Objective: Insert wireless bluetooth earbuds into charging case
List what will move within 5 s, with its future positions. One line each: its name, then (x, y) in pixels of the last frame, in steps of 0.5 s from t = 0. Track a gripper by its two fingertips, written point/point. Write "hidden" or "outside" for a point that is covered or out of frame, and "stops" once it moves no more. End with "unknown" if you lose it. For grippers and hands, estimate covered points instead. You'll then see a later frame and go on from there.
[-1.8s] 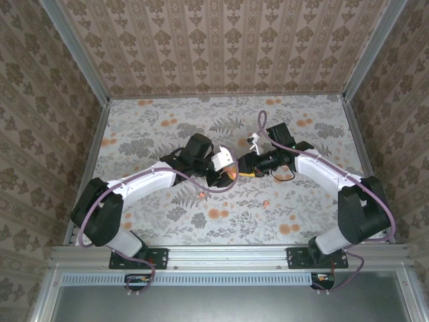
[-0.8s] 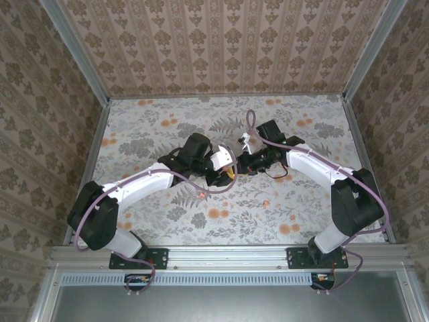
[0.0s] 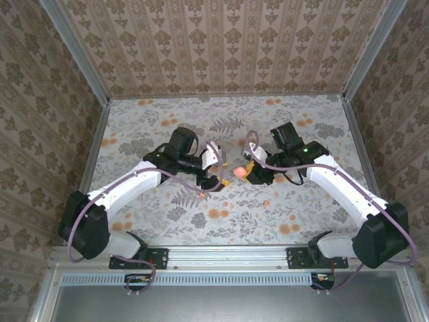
pink earbud charging case: (241, 172) (236, 183) (231, 182) (231, 182) (233, 181) (234, 179) (236, 178) (236, 179) (236, 179) (235, 177) (235, 175)
robot's left gripper: (228, 165)/(230, 183) (228, 172)/(226, 188) (230, 179)/(228, 191) (230, 183)/(229, 187) (231, 183)/(230, 187) (232, 179)/(232, 182) stops
robot's right gripper: (244, 177)/(245, 173) (240, 187)/(240, 182) (235, 185)/(234, 181) (234, 186)/(233, 182) (241, 188)/(241, 176) (239, 184)/(240, 173) (241, 180)/(241, 175) (241, 181)/(241, 177) (239, 182)/(239, 178) (238, 182)/(238, 178) (239, 178)/(240, 167)

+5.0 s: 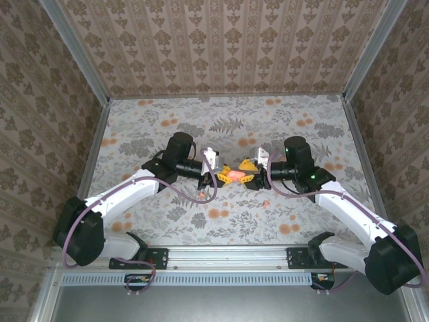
pink earbud charging case: (235, 175) (230, 170) (217, 166) (193, 162) (170, 158) (164, 159) (161, 161) (161, 161) (167, 161) (190, 163) (206, 159)
robot's left gripper: (233, 177)/(233, 181) (231, 178)/(231, 182) (213, 165)/(215, 167) (187, 161)/(190, 163) (170, 163)/(173, 163) (165, 163)/(168, 163) (162, 165)/(165, 165) (162, 165)/(165, 165) (166, 166)/(169, 166) (190, 168)/(192, 169) (208, 163)/(210, 165)
robot's right gripper: (239, 178)/(240, 167) (245, 165)/(248, 154) (240, 155)/(248, 148) (216, 164)/(230, 163) (200, 175)/(212, 179) (195, 188)/(206, 191) (198, 194)/(206, 196) (199, 195)/(204, 196) (201, 194)/(206, 195) (221, 179)/(226, 181) (232, 167)/(236, 168)

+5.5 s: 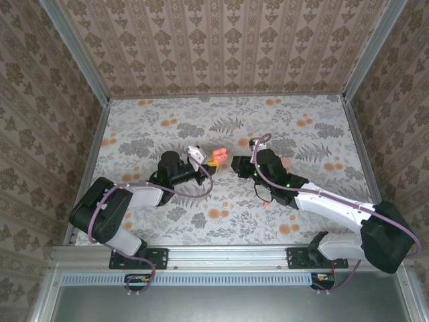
pink earbud charging case: (219, 155) (220, 154) (222, 153) (222, 152) (220, 150) (219, 149) (219, 147) (219, 145) (219, 149) (225, 165) (225, 169)
pink earbud: hidden hidden hidden hidden hidden hidden hidden (216, 149) (217, 152) (221, 168) (222, 173)
robot's left gripper: (218, 160)/(220, 162) (221, 161)/(223, 163) (221, 160)/(223, 163) (221, 158)/(223, 161) (219, 154)/(221, 157) (218, 154)/(220, 156) (218, 152)/(220, 154) (218, 151)/(219, 154) (218, 154)/(219, 157) (222, 169)/(223, 172) (222, 173)/(223, 176)
robot's right gripper: (233, 157)/(237, 158) (229, 153)/(233, 153) (220, 153)/(224, 152) (219, 152)/(223, 151) (218, 152)/(222, 151) (215, 151)/(221, 150) (216, 151)/(224, 150) (224, 150)/(231, 149) (241, 150)/(248, 150) (259, 169)/(268, 171) (264, 184)/(274, 186)

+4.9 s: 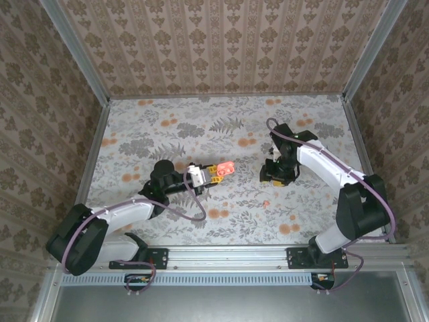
pink earbud: (266, 203) (266, 203) (266, 203) (266, 203) (266, 203) (265, 201) (260, 193) hidden hidden hidden hidden
robot's right gripper: (263, 181)/(273, 183) (263, 197)/(272, 198) (263, 204)/(272, 205) (262, 204)/(269, 205) (263, 204)/(269, 205) (263, 204)/(268, 204) (258, 191)/(263, 192) (250, 179)/(255, 180) (246, 174)/(250, 175) (248, 169)/(252, 169) (242, 167)/(246, 167)

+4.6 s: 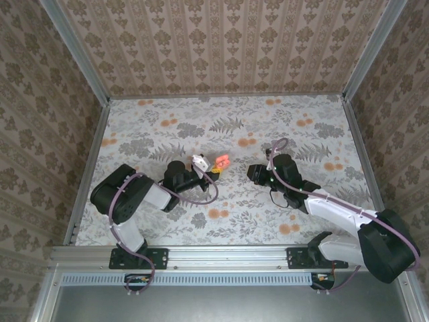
robot's right gripper: (248, 168)/(252, 169) (241, 167)/(245, 167) (238, 164)/(241, 164) (236, 163)/(240, 163) (237, 161)/(241, 160) (236, 160)/(239, 160) (233, 158)/(237, 158) (233, 159)/(237, 158) (232, 159)/(237, 158) (231, 158)/(238, 157) (230, 156)/(241, 154)

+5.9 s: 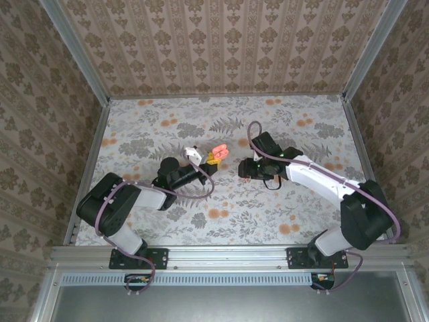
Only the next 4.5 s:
pink earbud charging case: (220, 152) (215, 153) (214, 154) stops
pink earbud: (218, 156) (213, 157) (211, 158) stops
robot's left gripper: (219, 157)/(221, 159) (214, 158)/(216, 160) (212, 158)/(214, 161) stops
robot's right gripper: (241, 172)/(253, 173) (242, 178)/(253, 179) (242, 179)/(253, 181) (241, 180)/(252, 182) (242, 181)/(251, 183) (240, 177)/(247, 179) (233, 169)/(240, 171) (237, 173)/(246, 174) (237, 173)/(244, 174) (236, 175)/(241, 176)

